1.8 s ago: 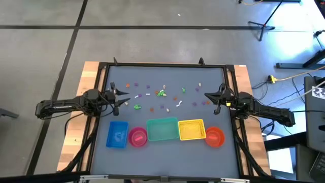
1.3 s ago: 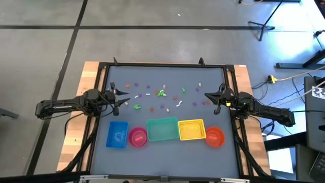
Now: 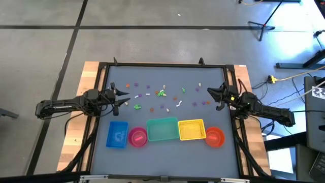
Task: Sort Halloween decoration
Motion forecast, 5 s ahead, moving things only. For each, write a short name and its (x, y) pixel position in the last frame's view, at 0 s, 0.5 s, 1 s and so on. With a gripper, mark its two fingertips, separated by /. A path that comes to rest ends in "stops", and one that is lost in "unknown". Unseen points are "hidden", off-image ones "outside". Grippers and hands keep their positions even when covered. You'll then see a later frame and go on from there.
robot's right gripper: (208, 90)/(208, 88) (211, 88)/(214, 83) (209, 89)/(213, 83) (207, 93)/(211, 88) (208, 100)/(211, 95) (209, 103)/(211, 98) (207, 104)/(209, 98) (207, 105)/(209, 100) (208, 105)/(209, 102) (207, 103)/(208, 101) (207, 102)/(208, 100)

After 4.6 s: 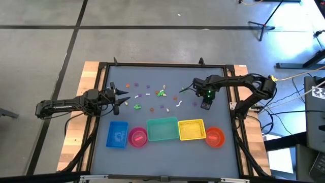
small orange pumpkin: hidden hidden hidden (172, 110) (171, 117) (170, 127) (172, 131) stops
robot's left gripper: (130, 93)/(130, 98) (130, 93)/(130, 98) (130, 93)/(130, 98) (130, 93)/(130, 98) (129, 93)/(130, 97) (129, 92)/(130, 97) (129, 91)/(130, 95) (132, 89)/(133, 93) (141, 89)/(142, 93) (141, 101)/(142, 104) (141, 106)/(141, 109)
robot's right gripper: (207, 103)/(208, 101) (206, 101)/(207, 99) (188, 97)/(189, 95) (172, 108)/(172, 105) (172, 124)/(171, 121) (171, 126)/(169, 121) (180, 117)/(178, 111) (189, 101)/(189, 95) (191, 98)/(191, 91) stops

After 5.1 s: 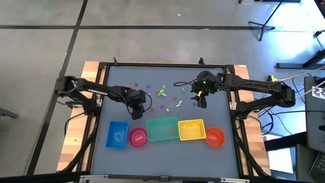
robot's left gripper: (140, 106)/(141, 110) (140, 106)/(140, 110) (139, 106)/(140, 109) (139, 107)/(140, 108) (140, 107)/(140, 108) (146, 106)/(146, 107) (134, 126)/(134, 126) (120, 132)/(121, 133) (119, 131)/(120, 135) (121, 128)/(123, 134) (129, 128)/(131, 134)

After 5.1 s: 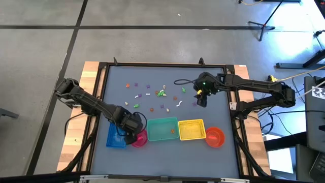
robot's left gripper: (130, 127)/(132, 133) (137, 122)/(140, 128) (141, 121)/(143, 126) (141, 120)/(143, 126) (141, 121)/(143, 126) (142, 121)/(144, 126) (142, 121)/(144, 126) (142, 120)/(144, 126) (143, 120)/(145, 126) (145, 115)/(148, 121) (146, 110)/(149, 116)
robot's right gripper: (195, 97)/(196, 91) (191, 97)/(192, 91) (183, 102)/(182, 96) (182, 104)/(180, 99) (182, 105)/(180, 100) (182, 105)/(181, 102) (182, 104)/(181, 103) (182, 104)/(181, 103) (184, 103)/(184, 102) (186, 108)/(186, 107) (189, 120)/(189, 120)

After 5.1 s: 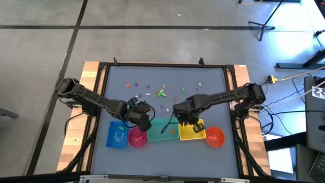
robot's left gripper: (146, 110)/(149, 115) (146, 106)/(150, 111) (146, 106)/(150, 111) (146, 102)/(149, 107) (144, 97)/(147, 102) (141, 99)/(144, 104) (134, 103)/(137, 108) (135, 103)/(137, 108) (135, 105)/(137, 108) (137, 106)/(138, 107) (142, 105)/(142, 106)
robot's right gripper: (189, 122)/(189, 121) (190, 127)/(190, 126) (191, 128)/(189, 124) (196, 125)/(193, 120) (196, 111)/(195, 106) (192, 108)/(191, 103) stops

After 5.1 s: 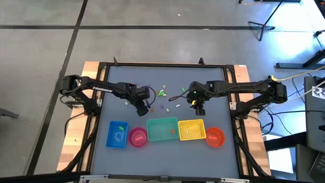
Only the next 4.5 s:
robot's left gripper: (142, 105)/(143, 106) (142, 113)/(142, 114) (129, 127)/(129, 128) (120, 133)/(120, 135) (118, 135)/(119, 136) (119, 134)/(120, 135) (121, 128)/(125, 132) (132, 109)/(136, 113) (142, 95)/(145, 100) (141, 89)/(143, 93)

